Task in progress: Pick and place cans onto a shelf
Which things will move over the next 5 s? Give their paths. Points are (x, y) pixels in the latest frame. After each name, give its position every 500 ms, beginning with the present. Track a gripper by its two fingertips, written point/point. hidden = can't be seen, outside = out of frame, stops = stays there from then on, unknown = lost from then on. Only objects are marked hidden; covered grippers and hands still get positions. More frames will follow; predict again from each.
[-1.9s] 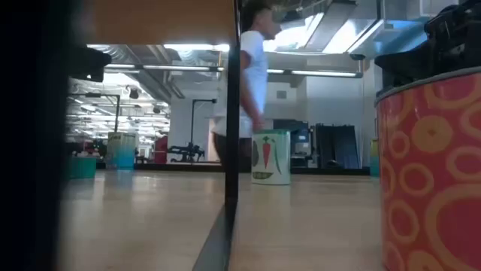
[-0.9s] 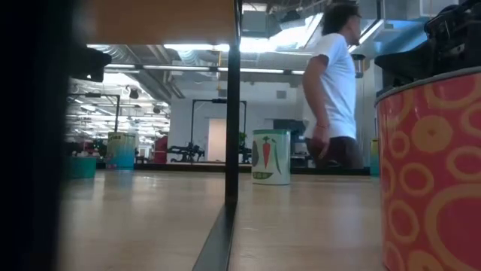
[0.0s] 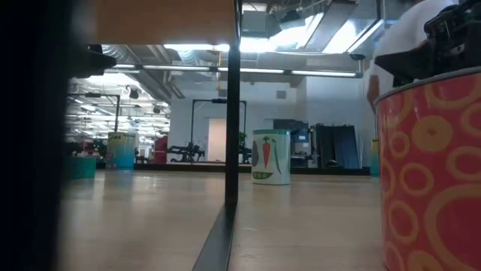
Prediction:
robot's left gripper: (119, 64)/(119, 64) (125, 54)/(125, 54) (125, 14)/(125, 14) (134, 12)/(134, 12) (112, 39)/(112, 39) (119, 37)/(119, 37) (121, 37)/(121, 37) (127, 40)/(128, 40) (131, 76)/(136, 75) (129, 106)/(134, 106) (129, 109)/(135, 109)
robot's right gripper: (375, 61)/(374, 62) (375, 62)/(374, 63) (371, 54)/(371, 55) (378, 38)/(377, 39) (367, 29)/(368, 30) (363, 24)/(363, 25) stops

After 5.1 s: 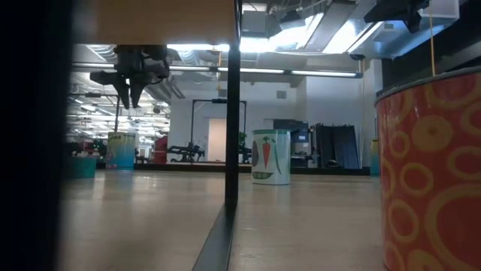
robot's left gripper: (132, 109)/(138, 108) (134, 118)/(140, 117) (131, 128)/(136, 128) (129, 132)/(134, 132) (129, 133)/(135, 133) (127, 133)/(132, 133) (127, 132)/(128, 132) (129, 129)/(129, 129) (139, 128)/(140, 128) (143, 130)/(146, 130) (142, 136)/(145, 136)

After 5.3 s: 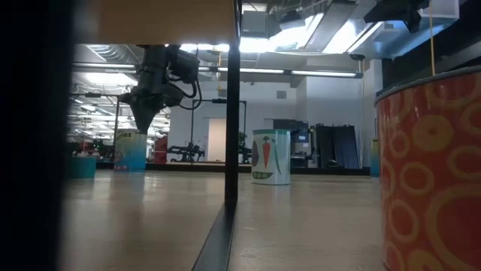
blue and yellow berries can: (130, 151) (152, 122) (174, 93) (196, 64) hidden hidden hidden hidden hidden hidden hidden
robot's left gripper: (143, 137)/(144, 137) (151, 112)/(151, 112) (178, 63)/(178, 63) (192, 31)/(192, 31) outside outside outside outside outside outside outside
robot's right gripper: (362, 21)/(363, 22) (362, 21)/(363, 22) (362, 21)/(363, 22) (362, 21)/(363, 22) (363, 22)/(363, 23) (363, 22)/(363, 23) (363, 22)/(363, 23) (362, 26)/(362, 26) (360, 33)/(361, 34) stops

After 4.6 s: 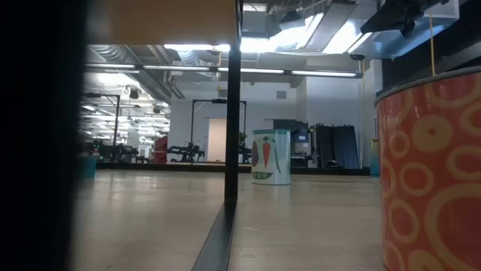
robot's right gripper: (360, 32)/(360, 32) (360, 32)/(360, 33) (359, 31)/(359, 32) (359, 31)/(359, 32) (359, 31)/(359, 32) (359, 31)/(359, 32) (359, 31)/(359, 32) (358, 29)/(358, 30) (355, 23)/(355, 24) stops

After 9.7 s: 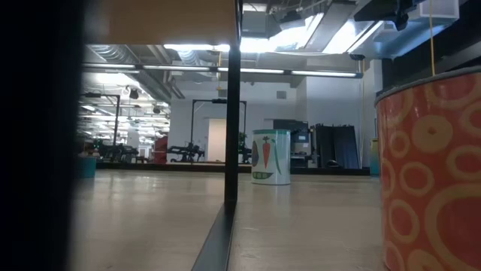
robot's right gripper: (353, 19)/(353, 20) (353, 19)/(353, 20) (353, 17)/(353, 18) (352, 13)/(352, 14) (352, 10)/(352, 11) (368, 3)/(368, 4) (361, 15)/(361, 16) (357, 50)/(363, 54) (367, 91)/(375, 91) (368, 116)/(375, 114) (371, 130)/(378, 128)

